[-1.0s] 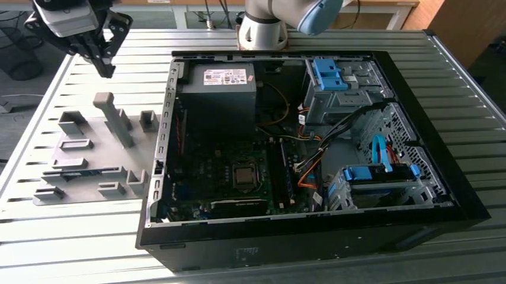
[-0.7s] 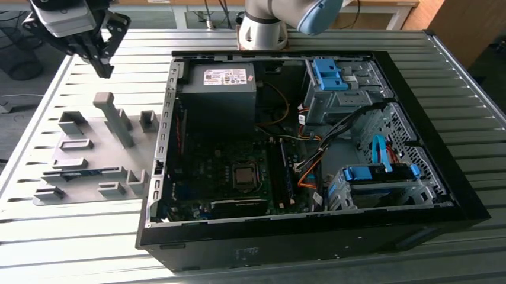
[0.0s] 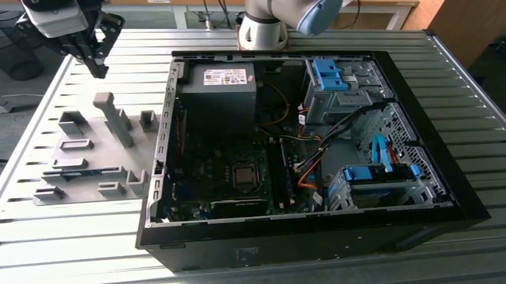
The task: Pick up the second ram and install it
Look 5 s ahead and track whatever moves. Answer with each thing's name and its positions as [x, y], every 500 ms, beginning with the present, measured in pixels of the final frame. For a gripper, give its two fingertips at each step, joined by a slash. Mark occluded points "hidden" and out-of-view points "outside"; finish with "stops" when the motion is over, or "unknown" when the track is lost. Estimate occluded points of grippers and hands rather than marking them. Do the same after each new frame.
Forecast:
gripper: [103, 75]/[102, 75] [98, 75]/[97, 75] [87, 85]/[86, 85] [77, 95]/[77, 95] [65, 100]/[64, 100] [48, 101]/[48, 101] [39, 103]/[38, 103] stops

